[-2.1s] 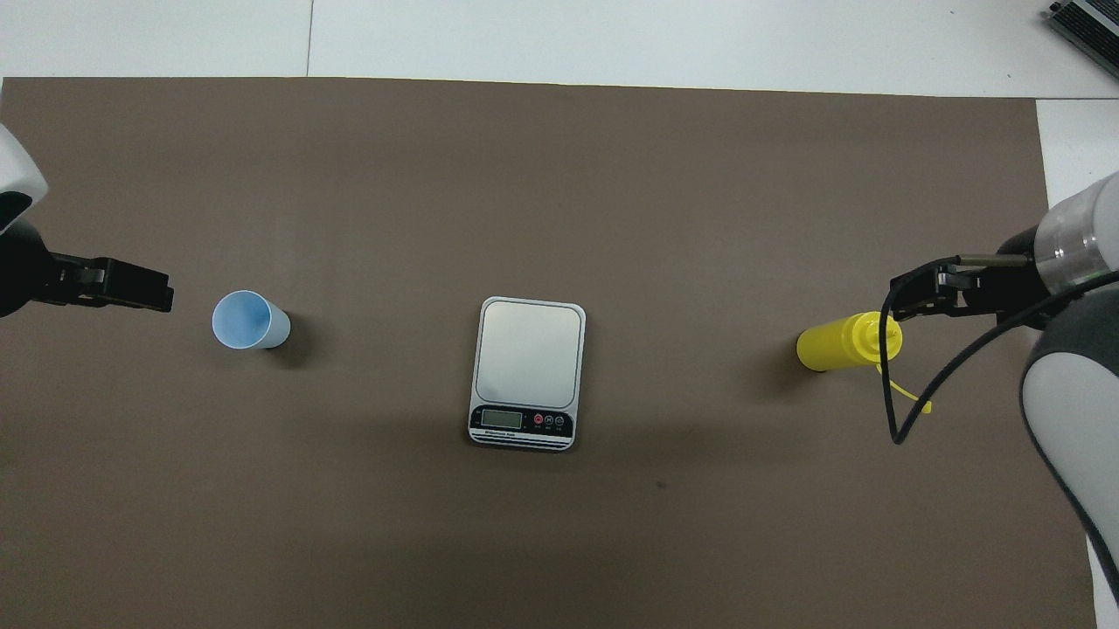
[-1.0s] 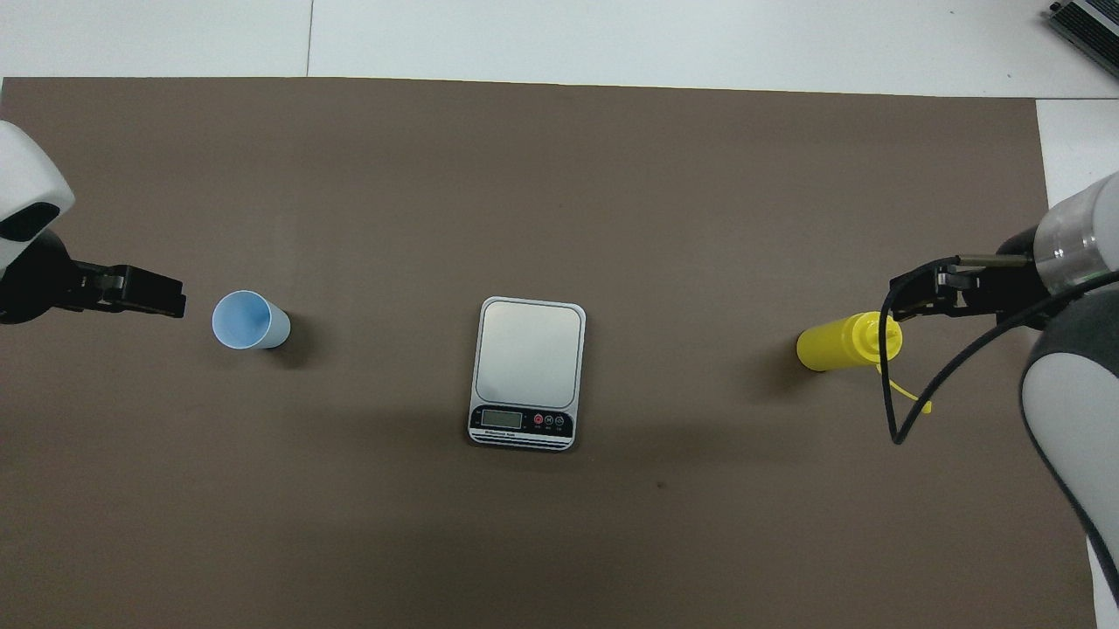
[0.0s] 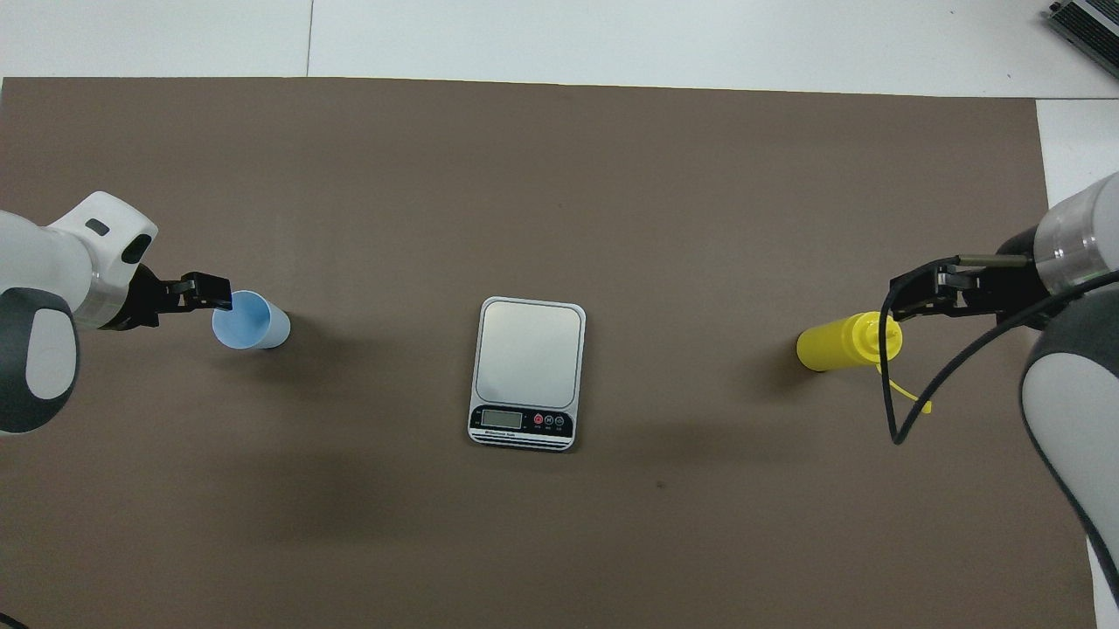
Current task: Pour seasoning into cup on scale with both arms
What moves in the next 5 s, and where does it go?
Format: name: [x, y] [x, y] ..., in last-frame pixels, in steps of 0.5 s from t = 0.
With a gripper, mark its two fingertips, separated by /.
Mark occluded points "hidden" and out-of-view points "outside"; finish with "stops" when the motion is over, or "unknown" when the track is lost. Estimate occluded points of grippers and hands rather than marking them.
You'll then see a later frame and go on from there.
blue cup: [250, 320] [251, 320] [247, 312] [236, 295] [354, 306] [440, 326] [514, 347] stops
robot's left gripper: [221, 300]/[153, 316] [249, 319]/[187, 338] [250, 323]/[221, 332] [212, 303]/[210, 304] [318, 308]/[315, 308] [455, 338]/[453, 338] [502, 351]/[500, 351] [502, 345]/[488, 346] [433, 300]/[360, 304] [276, 299]/[188, 294] [166, 301]/[64, 293]
robot's right gripper: [998, 317]/[901, 310] [998, 317]/[901, 310] [998, 317]/[901, 310] [998, 317]/[901, 310] [998, 317]/[901, 310] [998, 317]/[901, 310] [998, 317]/[900, 310] [992, 304]/[896, 295] [997, 311]/[913, 286] [981, 316]/[911, 263] [986, 325]/[935, 261]

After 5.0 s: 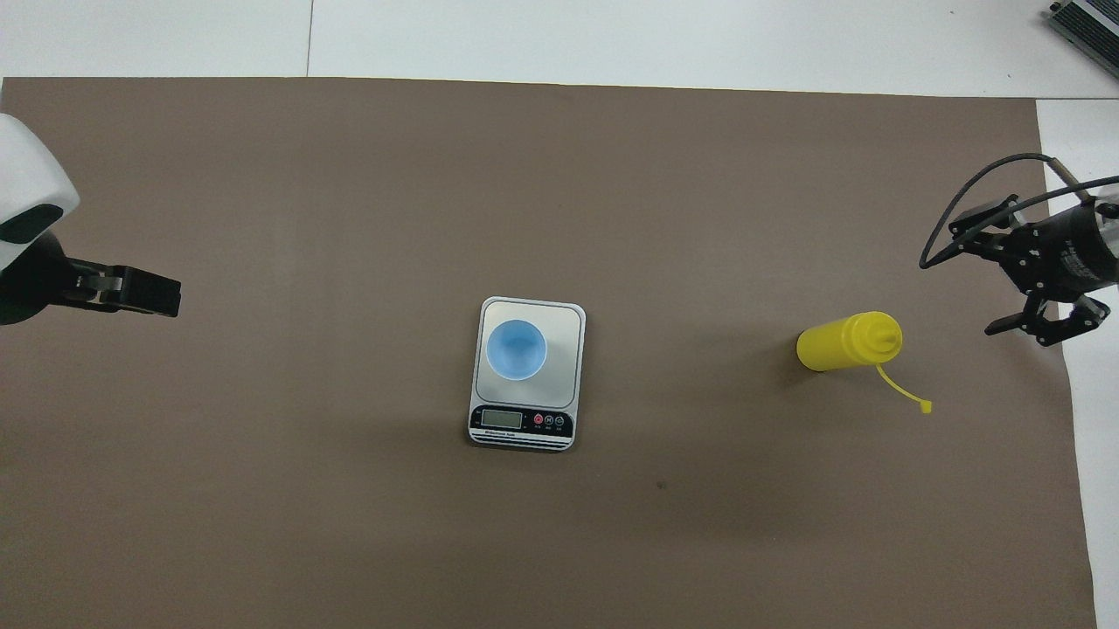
yellow squeeze bottle: [850, 341] [850, 341] [848, 340] [843, 339] [794, 335] [726, 326] [655, 331] [618, 303] [644, 293] [648, 271] [639, 261]
robot's left gripper: [167, 302]/[65, 293] [158, 297]/[60, 294] [135, 298]/[36, 296] [134, 302]/[34, 300] [133, 302]/[33, 300] [130, 302]/[29, 300] [129, 303]/[26, 300] stops
robot's right gripper: [989, 325]/[937, 261] [945, 332]/[906, 270] [904, 347]/[876, 287] [851, 365]/[829, 307] [798, 367]/[783, 326] [732, 354]/[720, 317] [685, 350]/[673, 313] [667, 320]/[655, 281] [654, 316]/[637, 279] [659, 294]/[638, 257] [651, 282]/[625, 248]

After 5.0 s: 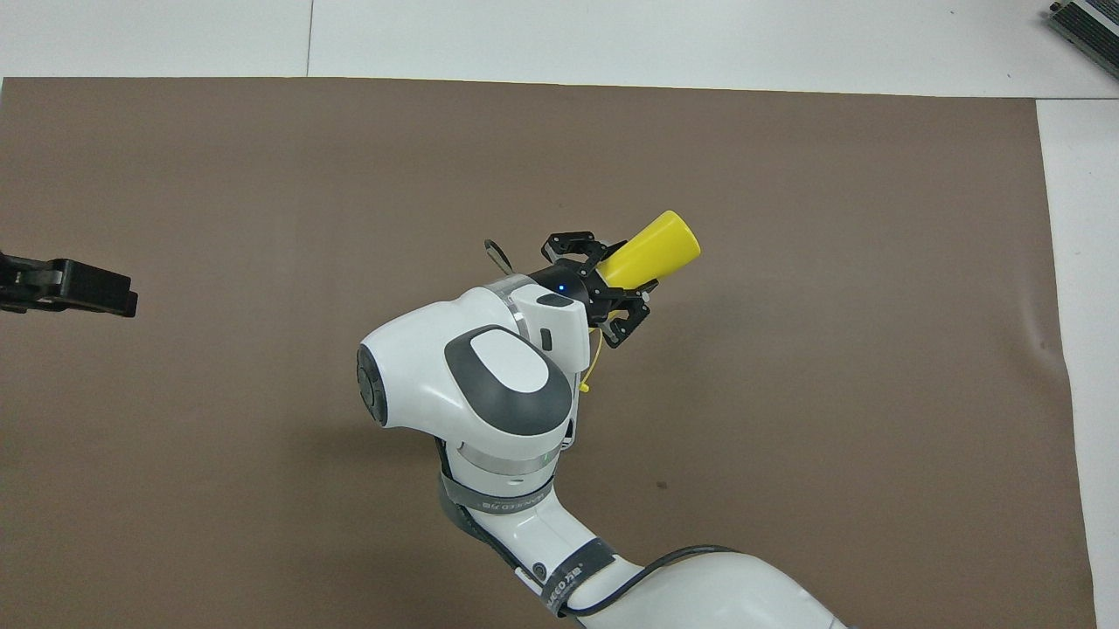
yellow squeeze bottle: [638, 260] [628, 257] [621, 255] [622, 255] [634, 259] [680, 280] [705, 308] [767, 312] [833, 323] [828, 340] [819, 349]
robot's right gripper: [651, 282]/[625, 248] [641, 276]/[613, 245] [633, 275]/[604, 245] [633, 275]/[604, 244] [644, 283]/[617, 249] [700, 306]/[682, 264] [741, 331]/[726, 288] [790, 339]/[775, 297] [827, 350]/[817, 309] [816, 365]/[807, 325] [819, 379]/[807, 323]

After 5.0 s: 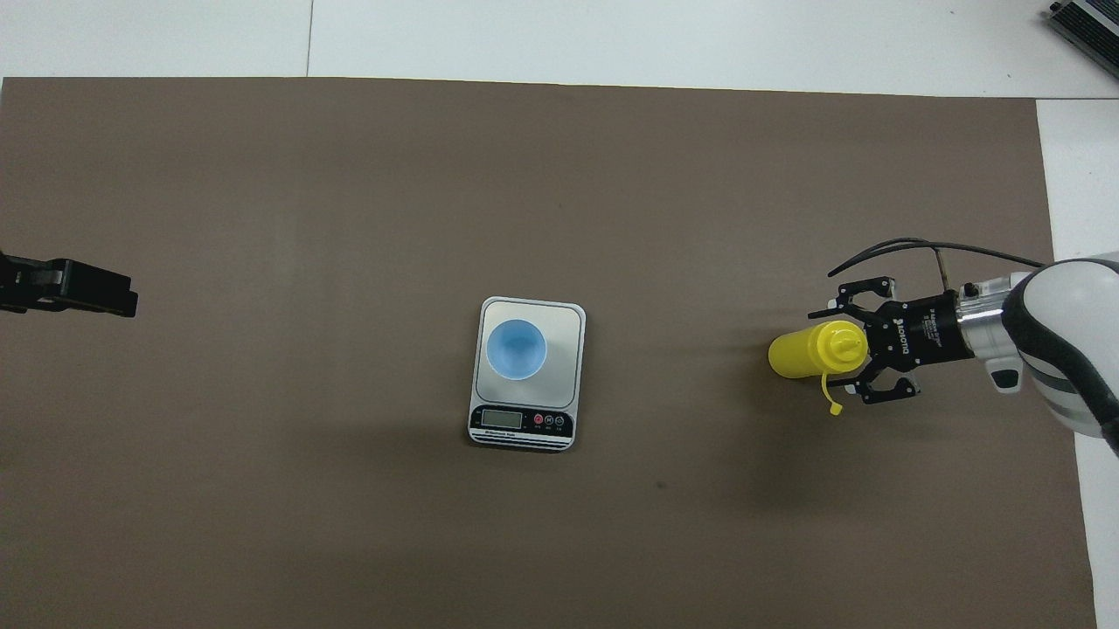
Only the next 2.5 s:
robot's right gripper: [821, 380]/[808, 321] [872, 370]/[850, 305] [940, 332]/[888, 277] [936, 317]/[855, 296] [952, 299]/[858, 297] [989, 297]/[891, 292]

